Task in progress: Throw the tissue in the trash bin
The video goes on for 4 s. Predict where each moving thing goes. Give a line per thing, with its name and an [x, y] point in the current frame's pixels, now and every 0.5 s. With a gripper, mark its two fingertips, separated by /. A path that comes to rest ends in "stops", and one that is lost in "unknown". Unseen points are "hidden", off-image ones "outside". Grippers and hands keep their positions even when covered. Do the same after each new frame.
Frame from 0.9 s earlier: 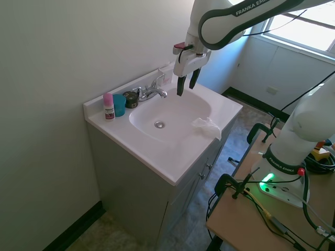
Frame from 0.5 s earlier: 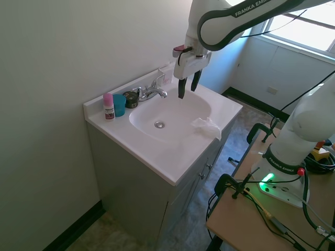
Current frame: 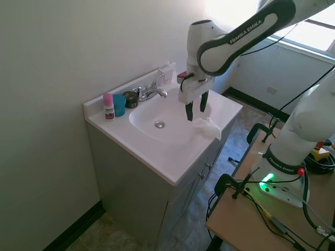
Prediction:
crumpled white tissue: [208, 128] [208, 128] [208, 127] [207, 126] [207, 122] [207, 99] [215, 57] [216, 65] [211, 76]
white robot gripper with black fingers: [191, 121]/[202, 111] [192, 132]/[204, 122] [194, 131]/[202, 124] [196, 129]/[200, 125] [197, 124]/[199, 122] [199, 98]/[201, 96] [209, 53]/[210, 53] [212, 62]/[214, 62] [208, 72]/[209, 73]

